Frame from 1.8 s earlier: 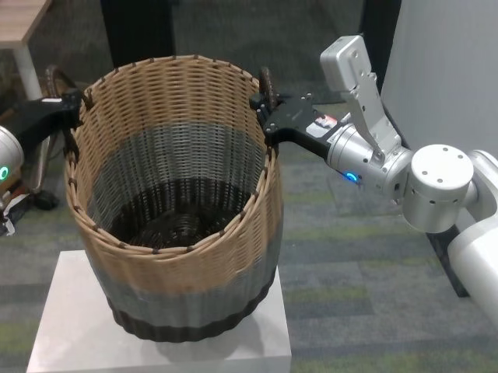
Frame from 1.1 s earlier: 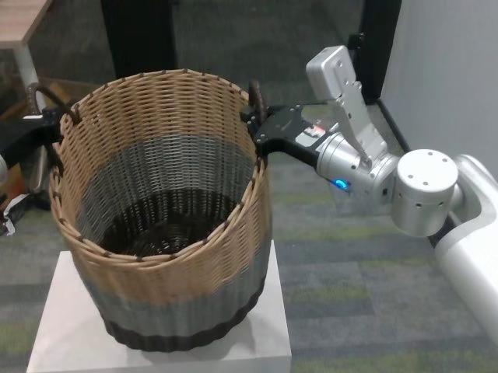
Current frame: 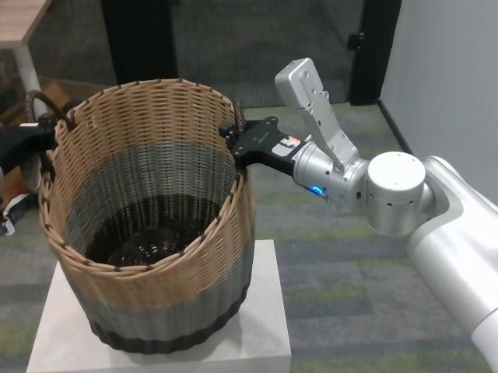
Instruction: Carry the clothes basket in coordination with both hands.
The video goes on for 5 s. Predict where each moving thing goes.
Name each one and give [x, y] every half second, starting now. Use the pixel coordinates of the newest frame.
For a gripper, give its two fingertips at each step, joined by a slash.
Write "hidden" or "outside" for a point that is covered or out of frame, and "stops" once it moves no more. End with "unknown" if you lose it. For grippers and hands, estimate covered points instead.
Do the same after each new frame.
woven clothes basket: [149, 214] [148, 207] [148, 203] [152, 205] [157, 215] [160, 228] stops
robot's left gripper: [46, 108]/[47, 108] [49, 105]/[50, 105] [53, 101]/[54, 101] [55, 106]/[57, 106] [59, 124]/[61, 124] [60, 133]/[61, 133] [62, 137]/[63, 137] stops
robot's right gripper: [218, 130]/[219, 129] [216, 133]/[217, 132] [219, 135]/[220, 134] [222, 138]/[223, 137] [221, 143]/[222, 142] [217, 148]/[218, 147] [216, 150]/[217, 149] [215, 150]/[217, 148] [211, 151]/[218, 145] [204, 156]/[222, 141] [198, 165]/[225, 141]

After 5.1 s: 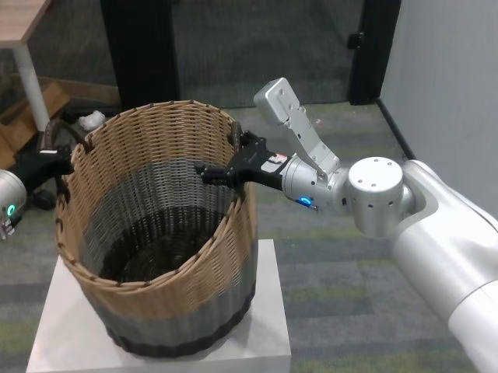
woven clothes basket: [158, 228] [153, 232] [149, 234] [148, 233] [148, 233] [148, 233] [147, 233] [143, 234] stops
robot's left gripper: [62, 138]/[64, 138] [62, 138]/[64, 138] [62, 138]/[64, 138] [62, 138]/[64, 138] [62, 138]/[64, 138] [62, 138]/[64, 138] [61, 137]/[66, 138] [56, 136]/[75, 137] [47, 136]/[81, 138] [32, 139]/[75, 141] [34, 119]/[79, 123]
robot's right gripper: [197, 167]/[225, 142] [202, 182]/[232, 160] [213, 196]/[243, 177] [229, 177]/[261, 161] [242, 128]/[280, 113] [243, 113]/[281, 97] [243, 115]/[281, 100] stops

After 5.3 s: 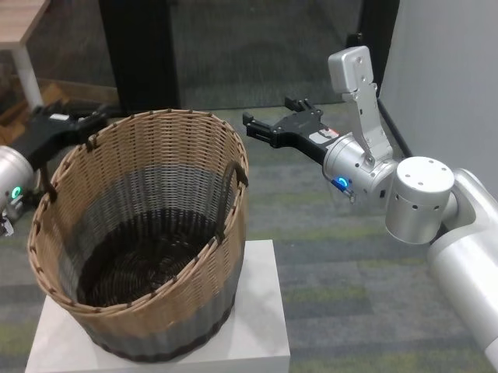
woven clothes basket: [141, 234] [141, 234] [141, 234] [141, 234] [141, 234] [141, 234] [141, 234] [141, 234] [102, 243] [58, 256] [28, 284]
robot's left gripper: [56, 97]/[99, 103] [86, 75]/[127, 86] [100, 85]/[139, 96] [112, 105]/[150, 115] [122, 108]/[158, 120] stops

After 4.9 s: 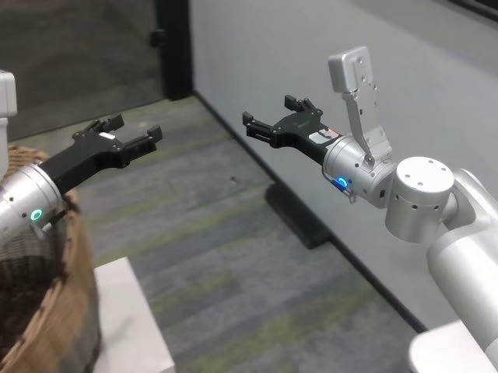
woven clothes basket: [33, 272] [11, 330] hidden hidden hidden hidden hidden hidden hidden hidden hidden

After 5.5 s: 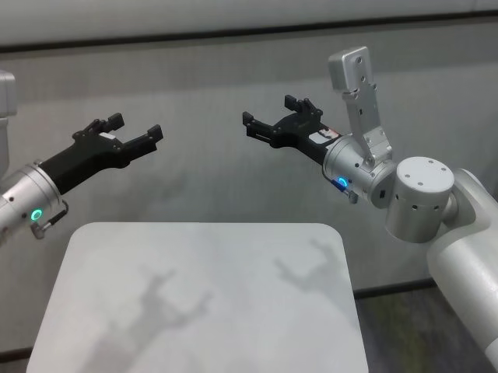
robot's left gripper: [120, 108]/[157, 119] [120, 108]/[157, 119] [119, 107]/[155, 119] [120, 112]/[156, 123] [131, 128]/[166, 140] [136, 144]/[168, 156] [133, 155]/[165, 167] [134, 171]/[165, 182] [142, 180]/[170, 194] [144, 176]/[172, 192] [144, 175]/[172, 192]
robot's right gripper: [243, 117]/[281, 102] [243, 117]/[281, 102] [239, 120]/[277, 104] [231, 126]/[268, 111] [232, 138]/[270, 121] [236, 153]/[275, 134] [236, 162]/[276, 142] [229, 169]/[268, 148] [219, 184]/[256, 162] [210, 200]/[245, 179] [208, 205]/[243, 185]

